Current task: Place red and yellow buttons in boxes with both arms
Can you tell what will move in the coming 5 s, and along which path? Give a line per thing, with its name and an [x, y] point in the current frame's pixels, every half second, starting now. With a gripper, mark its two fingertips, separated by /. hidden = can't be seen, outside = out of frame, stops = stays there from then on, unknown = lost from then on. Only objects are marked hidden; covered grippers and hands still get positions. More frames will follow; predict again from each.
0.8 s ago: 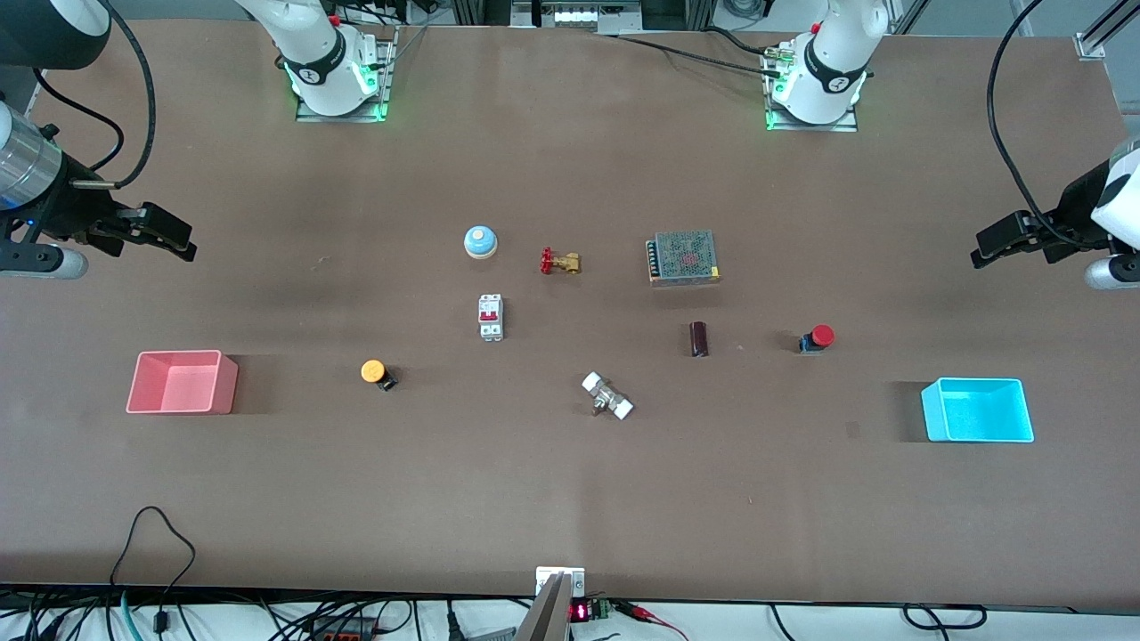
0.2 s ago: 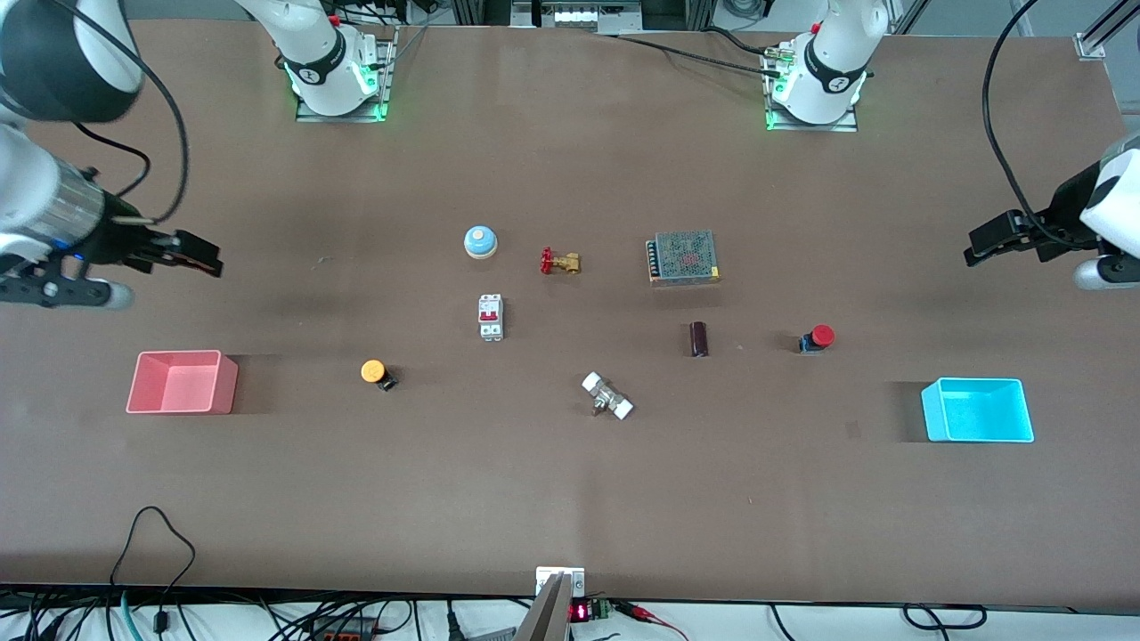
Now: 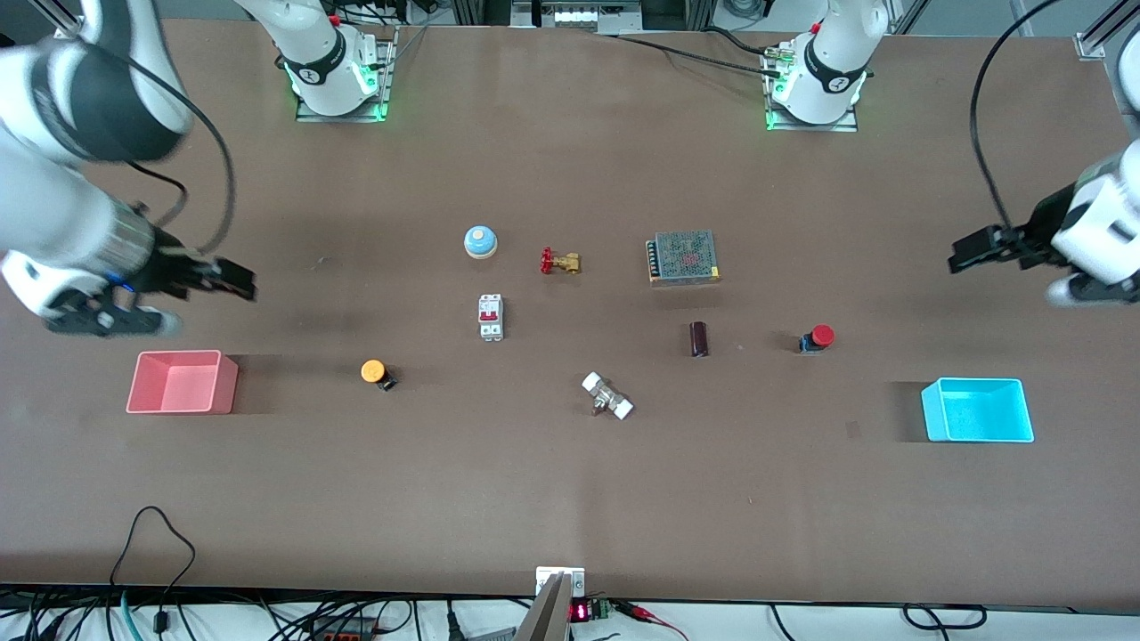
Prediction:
yellow push button: [378, 374] [378, 374] [378, 374] [378, 374] [378, 374] [378, 374] [378, 374] [378, 374] [358, 379] [249, 371] [143, 364]
red push button: [816, 338] [816, 338] [816, 338] [816, 338] [824, 339] [870, 345] [927, 358] [989, 378] [1002, 399] [989, 400] [976, 401]
robot's left gripper: [951, 268]/[1015, 264] [874, 327]/[928, 326] [809, 347]/[856, 347] [795, 341]/[839, 341] [793, 337]/[825, 338] [808, 337]/[825, 338] [950, 350]/[970, 350] [979, 375]/[998, 376] [991, 395]/[1011, 396] [976, 398]/[995, 399] [967, 400]/[985, 402]
robot's right gripper: [192, 297]/[252, 297] [280, 358]/[334, 356] [325, 378]/[376, 376] [335, 380]/[384, 380] [350, 381]/[399, 380] [350, 383]/[399, 380] [363, 381]/[403, 378] [373, 383]/[393, 380] [359, 391]/[379, 388] [214, 380]/[237, 374] [142, 372]/[165, 365]

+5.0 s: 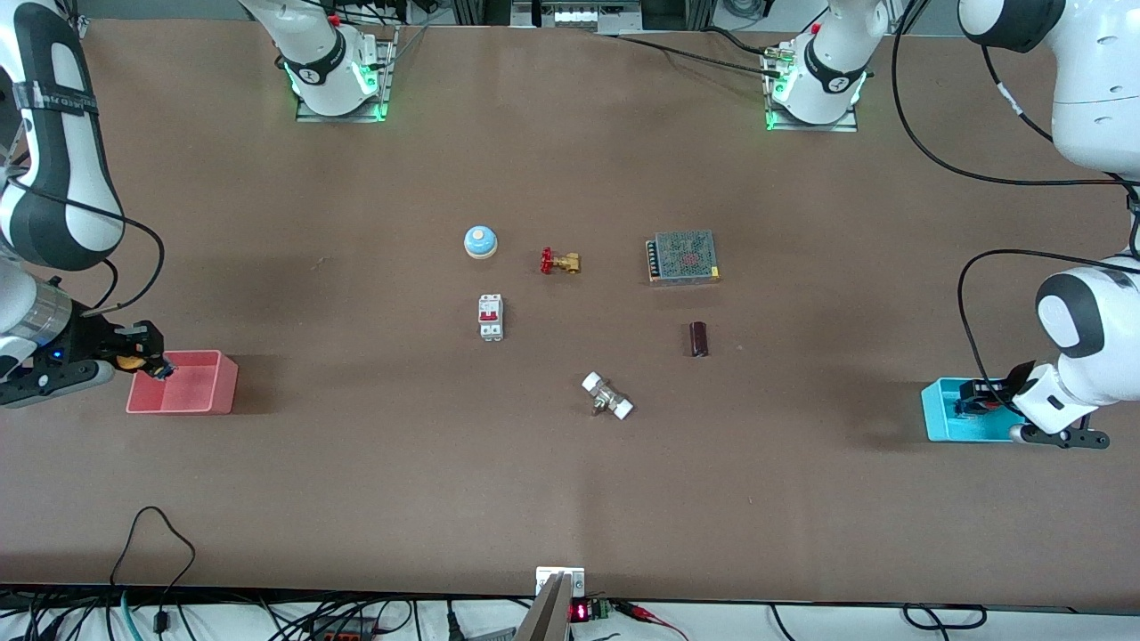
yellow push button: [142, 363] [158, 380] [172, 387] [182, 382] stops
robot's left gripper: [967, 400]/[985, 402] [958, 400]/[988, 403] [959, 404]/[1009, 408] [991, 378]/[1053, 389] [948, 339]/[1013, 341] [990, 291]/[1057, 288] [973, 275]/[1039, 273] [974, 266]/[1041, 264] [974, 263]/[1041, 262] stops
robot's right gripper: [142, 372]/[165, 365] [160, 395]/[182, 388] [175, 398]/[196, 391] [184, 388]/[204, 382] [186, 387]/[205, 381] [183, 387]/[203, 381] [184, 388]/[206, 380] [175, 390]/[210, 378] [136, 394]/[187, 377] [119, 352]/[180, 337] [98, 291]/[169, 284]

